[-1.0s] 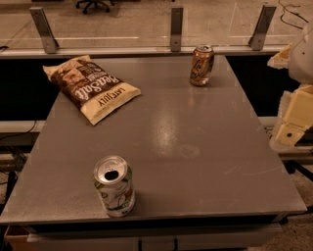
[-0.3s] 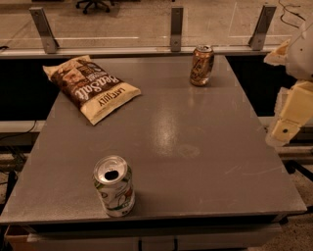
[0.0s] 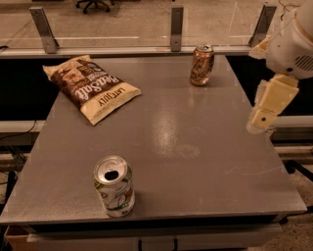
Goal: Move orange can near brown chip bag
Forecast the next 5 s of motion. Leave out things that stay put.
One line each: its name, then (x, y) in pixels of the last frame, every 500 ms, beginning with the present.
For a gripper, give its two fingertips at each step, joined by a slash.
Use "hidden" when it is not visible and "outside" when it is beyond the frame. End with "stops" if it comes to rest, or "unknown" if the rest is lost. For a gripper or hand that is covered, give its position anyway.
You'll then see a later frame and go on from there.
orange can: (202, 66) (202, 66) (202, 66) (202, 66) (202, 66) (202, 65) (203, 65) (204, 59) (205, 56) (185, 58) (164, 59)
robot gripper: (252, 129)/(250, 53) (230, 106)/(240, 42) (213, 91)/(235, 40) (203, 85)/(226, 45) (194, 81)/(210, 50) (191, 77)/(203, 54) (192, 71)/(198, 58) (193, 65)/(199, 52) (194, 63)/(201, 50) (174, 65)/(179, 51) (154, 67)/(158, 53)

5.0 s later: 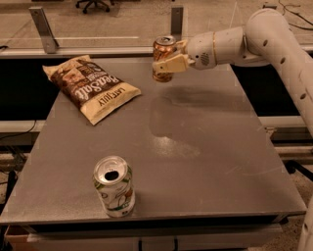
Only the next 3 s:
orange can: (164, 59) (147, 66) (146, 70) (148, 73) (149, 76) (149, 80) (151, 80)
robot gripper: (154, 67)/(158, 53) (138, 74)/(143, 60) (137, 78)/(142, 64) (139, 81)/(144, 66) (139, 83)/(145, 69) (142, 89)/(151, 65) (151, 94)/(166, 59)

